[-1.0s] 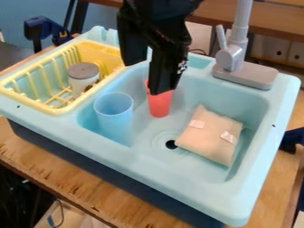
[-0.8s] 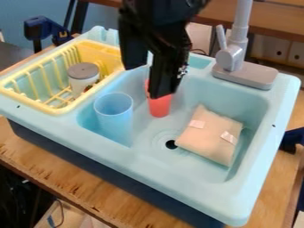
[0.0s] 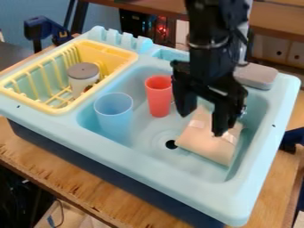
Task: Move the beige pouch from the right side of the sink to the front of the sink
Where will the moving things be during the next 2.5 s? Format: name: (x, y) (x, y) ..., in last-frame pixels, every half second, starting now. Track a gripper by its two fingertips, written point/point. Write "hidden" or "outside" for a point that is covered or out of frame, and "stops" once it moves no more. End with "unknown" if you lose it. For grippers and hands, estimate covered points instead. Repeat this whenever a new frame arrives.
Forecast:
beige pouch: (210, 135) (210, 135) (210, 135) (209, 138) (203, 151) (198, 160)
black robot gripper: (187, 114)/(219, 135) (190, 108)/(221, 126) (185, 119)/(218, 134) (176, 131)/(210, 147) (158, 141)/(196, 160) (144, 148)/(184, 171)

